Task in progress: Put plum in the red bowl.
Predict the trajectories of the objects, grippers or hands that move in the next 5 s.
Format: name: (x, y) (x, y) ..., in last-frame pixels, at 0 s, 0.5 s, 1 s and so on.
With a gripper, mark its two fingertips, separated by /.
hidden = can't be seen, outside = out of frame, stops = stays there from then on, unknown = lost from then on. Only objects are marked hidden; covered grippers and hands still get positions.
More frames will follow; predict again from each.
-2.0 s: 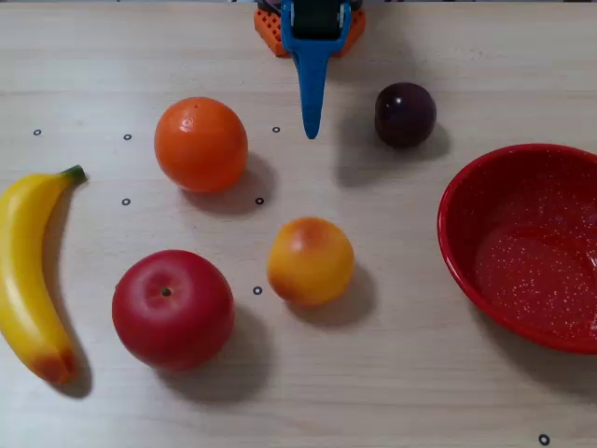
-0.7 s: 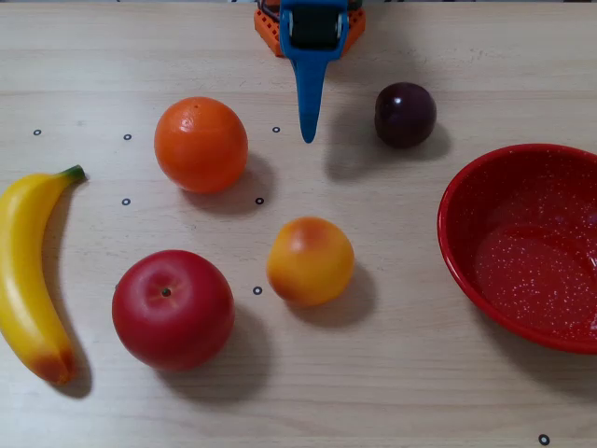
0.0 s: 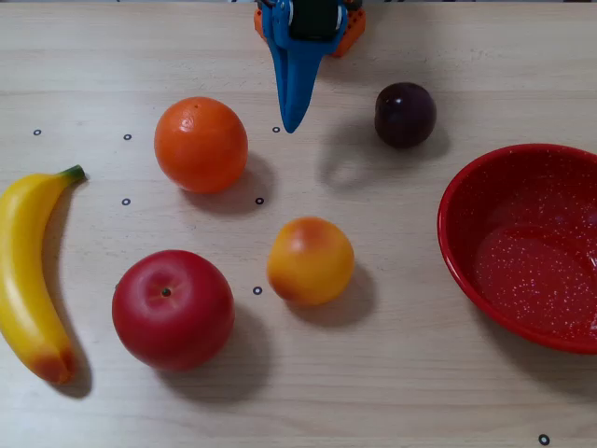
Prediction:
blue robot gripper: (288, 131)/(291, 132) (287, 99)/(291, 100) (309, 89)/(317, 91) (331, 79)/(343, 82) (348, 70)/(385, 75) (357, 65)/(448, 71) (356, 76)/(457, 88) (355, 95)/(455, 110) (357, 107)/(454, 126) (361, 113)/(458, 134) (363, 117)/(457, 140)

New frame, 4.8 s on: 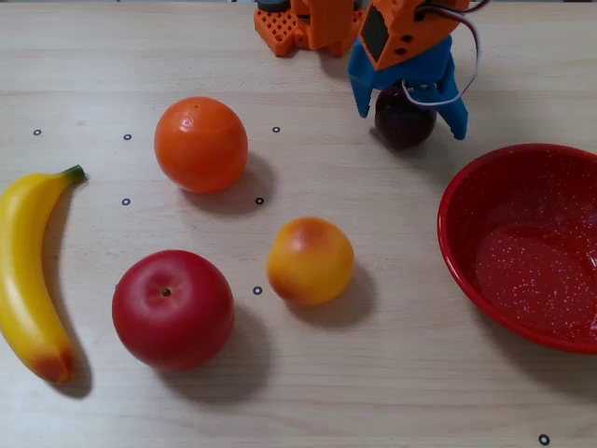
dark purple plum: (406, 115) (406, 115) (406, 115) (406, 115) (406, 115) (405, 115) (403, 115) (396, 114) (392, 113) (396, 104) (452, 104)
blue robot gripper: (364, 117)/(460, 139) (361, 117)/(454, 141) (363, 118)/(452, 142) (365, 120)/(450, 143) (365, 118)/(449, 140) (363, 114)/(447, 135) (359, 109)/(440, 129) (358, 109)/(432, 127) (358, 108)/(427, 127) (361, 99)/(434, 118) (412, 112)/(501, 120)

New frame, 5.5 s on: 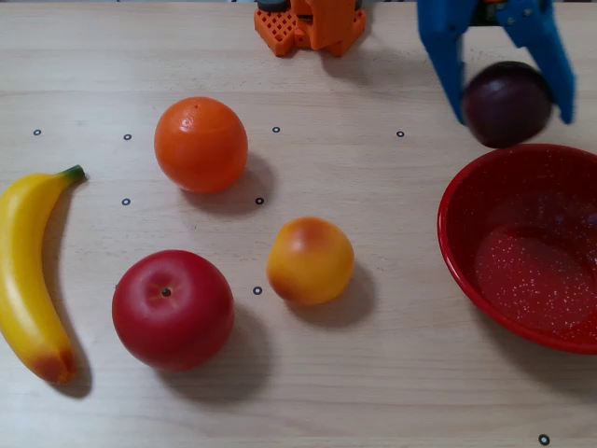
dark purple plum: (507, 105) (526, 160) (544, 215) (558, 262) (554, 274) (558, 285) (571, 294) (578, 300) stops
blue robot gripper: (464, 124)/(568, 122) (483, 171)/(578, 171) (502, 218)/(589, 220) (514, 252)/(595, 256) (503, 235)/(595, 243) (495, 215)/(586, 227) (492, 192)/(557, 206) (475, 158)/(519, 172) (438, 108)/(466, 116) (400, 58)/(413, 60) (377, 28)/(382, 27)

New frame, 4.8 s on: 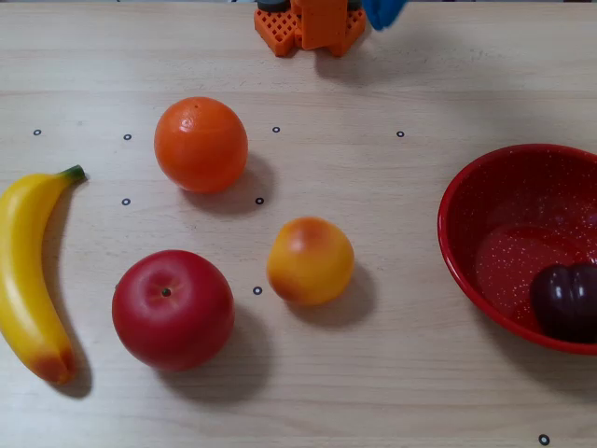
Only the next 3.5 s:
dark purple plum: (570, 302) (585, 295) (574, 301) (580, 299) stops
blue robot gripper: (377, 28)/(382, 27) outside outside (297, 22)/(298, 23) (297, 73)/(298, 75) (299, 117)/(301, 119) (304, 133)/(305, 135) (306, 136)/(307, 138)

